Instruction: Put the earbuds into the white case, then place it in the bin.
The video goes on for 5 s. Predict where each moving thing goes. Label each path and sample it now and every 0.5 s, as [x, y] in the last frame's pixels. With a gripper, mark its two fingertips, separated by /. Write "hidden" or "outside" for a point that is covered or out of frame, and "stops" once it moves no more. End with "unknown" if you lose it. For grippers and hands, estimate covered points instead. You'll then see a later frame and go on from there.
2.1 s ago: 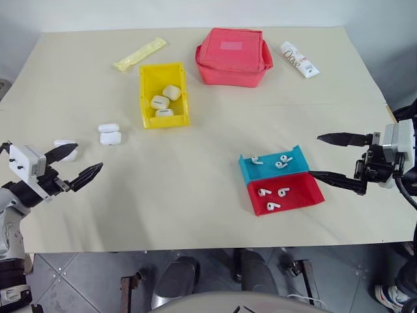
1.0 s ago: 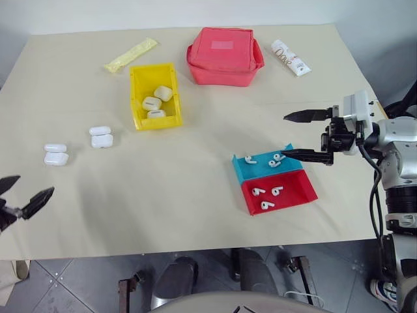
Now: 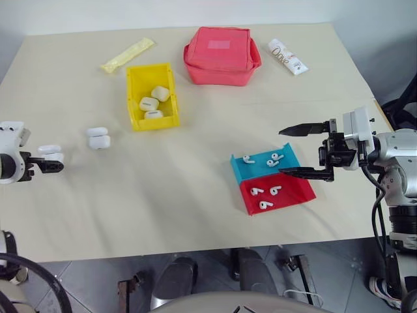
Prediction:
white earbud charging case: [98, 138] [104, 137] [108, 136] [106, 136] [100, 138] [99, 138] [99, 138] [100, 138] stops
white earbud charging case: [51, 156] [56, 151] [60, 149] [59, 146] [56, 141] [56, 139] [55, 140] hidden hidden hidden hidden
left gripper: [59, 164]/[64, 166] [65, 158]/[70, 160] [70, 151]/[75, 157] [72, 154]/[74, 156] [71, 165]/[69, 157] [82, 164]/[86, 158] [95, 154]/[102, 153] [104, 140]/[112, 144] [105, 135]/[112, 143] [109, 136]/[113, 147] [111, 134]/[117, 142]
right gripper: [278, 133]/[278, 170] [280, 131]/[280, 168] [279, 130]/[279, 167] [280, 130]/[280, 167] [282, 131]/[282, 167] [285, 130]/[284, 167] [288, 132]/[287, 168] [291, 137]/[290, 174] [291, 139]/[289, 176] [291, 140]/[287, 177] [290, 142]/[288, 178]

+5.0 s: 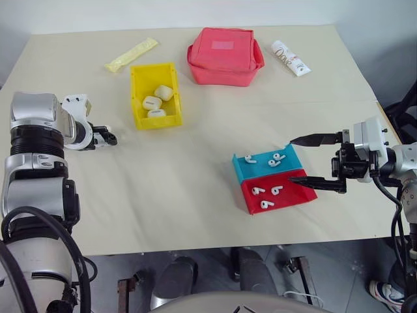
white earbud charging case: [102, 136] [100, 136] [122, 121] [158, 121] [182, 139] [206, 157] [217, 168] [221, 170] [223, 173] [223, 176] [222, 177]
white earbud charging case: hidden hidden hidden [61, 136] [66, 134] [70, 132] [71, 132] [72, 131] [70, 132] stops
white earbud: [277, 190] [277, 190] [277, 190] [278, 191] [281, 192] [283, 193] stops
white earbud: [274, 163] [274, 163] [274, 163] [276, 164] [278, 165] [281, 166] stops
blue and red tray: [274, 179] [274, 179] [274, 180] [276, 181] [278, 181] [281, 182] stops
left gripper: [111, 134]/[117, 142] [108, 134]/[115, 142] [125, 117]/[137, 133] [156, 115]/[172, 138] [180, 131]/[194, 155] [204, 146]/[216, 172] [214, 157]/[226, 184] [218, 159]/[231, 187] [219, 162]/[233, 189] [220, 165]/[234, 192] [218, 166]/[233, 193]
right gripper: [290, 142]/[288, 178] [291, 142]/[289, 178] [296, 141]/[292, 177] [301, 141]/[294, 177] [320, 167]/[309, 197] [338, 192]/[324, 217] [332, 203]/[319, 225] [293, 190]/[286, 212] [284, 188]/[282, 201] stops

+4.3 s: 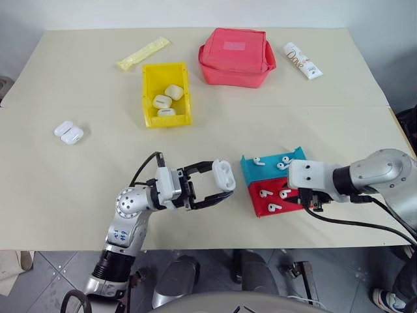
white earbud charging case: [223, 176] [222, 177] [221, 178] [221, 177] [231, 177] [239, 164] [239, 162] [241, 163] [238, 156] [234, 150] [223, 144]
white earbud: [284, 194] [285, 193] [285, 193] [284, 191] [274, 173] [248, 154] [243, 149] [245, 153] [242, 148] [238, 142] [226, 136]
left gripper: [220, 164]/[234, 192] [219, 165]/[233, 192] [217, 166]/[232, 193] [218, 166]/[232, 193] [229, 166]/[240, 194] [237, 154]/[249, 184] [238, 152]/[249, 183] [239, 154]/[250, 183] [235, 146]/[246, 176] [231, 140]/[242, 169] [220, 135]/[232, 162]
right gripper: [283, 186]/[283, 200] [283, 187]/[282, 199] [283, 188]/[281, 198] [280, 186]/[279, 195] [269, 166]/[267, 179] [245, 147]/[242, 159] [240, 141]/[236, 152] [244, 146]/[241, 157] [245, 139]/[237, 167] [261, 132]/[248, 170] [294, 142]/[278, 177]

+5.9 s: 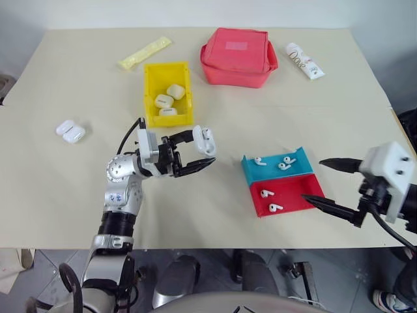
white earbud charging case: [205, 142] [207, 148] [210, 150] [212, 152] [213, 153] [212, 154] [210, 154] [210, 153] [213, 152] [227, 150] [235, 149]
white earbud: [207, 134] [208, 140] [211, 141] [214, 144] [214, 144] [213, 145] [212, 145] [211, 145] [215, 144] [229, 143] [239, 142]
white earbud: [284, 166] [282, 165] [282, 165] [281, 165] [282, 167] [283, 168] [283, 169] [282, 168] [273, 155] [255, 144] hidden
left gripper: [201, 133]/[216, 158] [204, 140]/[219, 165] [206, 141]/[223, 166] [209, 143]/[225, 168] [209, 144]/[225, 169] [208, 145]/[225, 170] [207, 145]/[223, 170] [206, 145]/[223, 169] [210, 144]/[226, 168] [224, 141]/[235, 169] [233, 139]/[244, 169]
right gripper: [319, 162]/[301, 196] [295, 147]/[285, 171] [286, 150]/[281, 166] [282, 154]/[279, 168] [280, 157]/[277, 171] [280, 160]/[279, 174] [281, 162]/[281, 174] [280, 163]/[279, 172] [270, 151]/[269, 160] [252, 139]/[250, 149] [240, 138]/[237, 148]

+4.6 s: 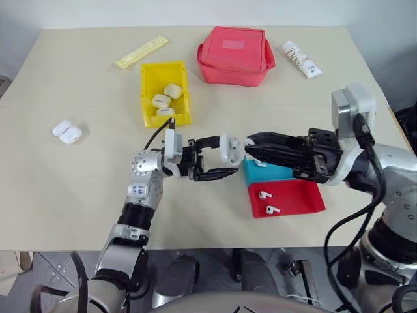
white earbud charging case: [231, 150] [237, 149] [235, 149] [235, 150] [232, 149] [229, 148] [231, 144] [237, 145] [233, 145] [208, 124] [171, 92]
white earbud: [250, 143] hidden [238, 151] [238, 154] [237, 155] [234, 155] [235, 151] hidden hidden hidden hidden
left gripper: [228, 141]/[238, 170] [235, 138]/[245, 169] [233, 140]/[245, 169] [233, 141]/[242, 170] [231, 142]/[239, 170] [227, 140]/[237, 168] [229, 134]/[236, 162] [234, 132]/[240, 160] [232, 132]/[235, 160] [207, 115]/[213, 140] [165, 84]/[179, 104]
right gripper: [247, 137]/[245, 148] [238, 138]/[235, 148] [238, 145]/[234, 155] [238, 148]/[234, 158] [242, 150]/[238, 162] [255, 149]/[248, 167] [267, 142]/[265, 145] [221, 138]/[219, 142] [237, 140]/[235, 143] [279, 146]/[275, 156] [301, 145]/[290, 178]

